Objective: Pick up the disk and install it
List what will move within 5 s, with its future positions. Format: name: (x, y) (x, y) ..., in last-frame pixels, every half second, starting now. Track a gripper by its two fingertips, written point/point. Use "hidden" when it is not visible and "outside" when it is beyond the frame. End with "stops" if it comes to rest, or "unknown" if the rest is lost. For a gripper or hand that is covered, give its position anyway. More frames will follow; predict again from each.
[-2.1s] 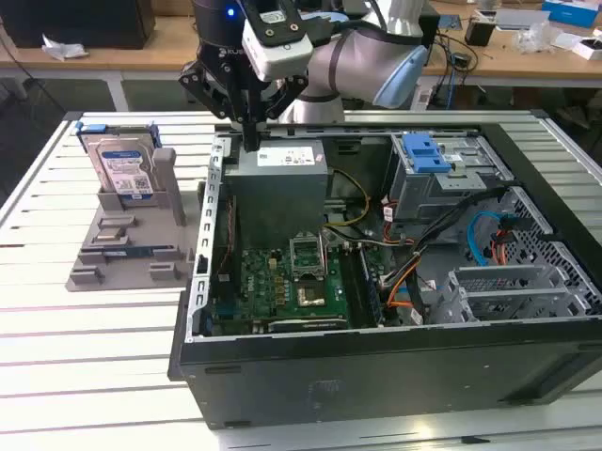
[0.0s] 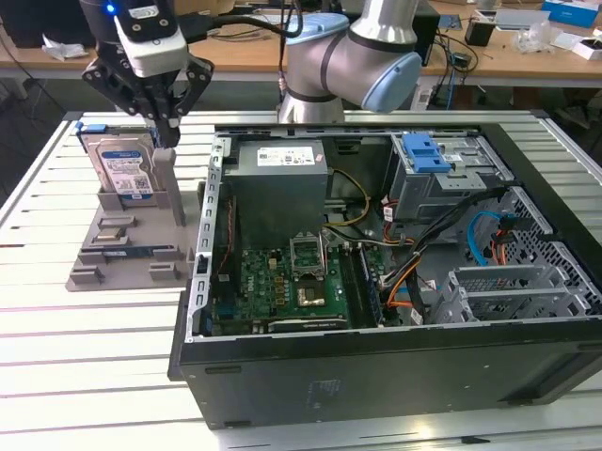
black two-finger gripper: (166, 147)/(173, 146) (155, 146)/(163, 145) (145, 146)/(153, 145) (131, 146)/(139, 145) (119, 145)/(126, 144) (108, 144)/(115, 144) (100, 143)/(108, 143) (94, 141)/(102, 140) (91, 136)/(98, 135) (86, 131)/(94, 130) (81, 127)/(89, 126)

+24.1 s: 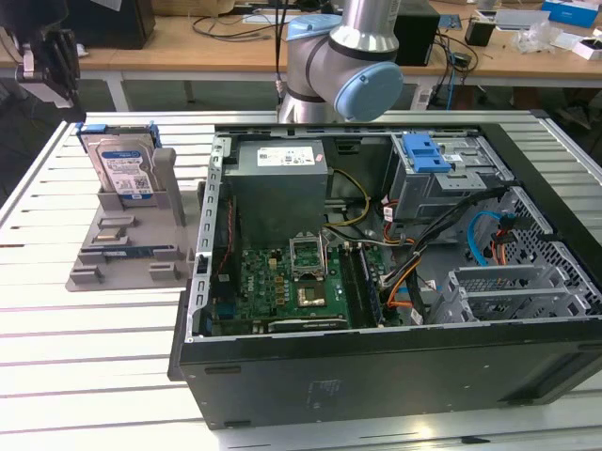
black two-finger gripper: (75, 122)/(79, 117) (76, 121)/(80, 116) (77, 120)/(81, 115) (78, 119)/(82, 114) (79, 118)/(82, 113) (80, 115)/(84, 110) (82, 111)/(86, 107) (83, 109)/(87, 105) (85, 108)/(89, 103) (87, 106)/(90, 101) (89, 103)/(93, 99)

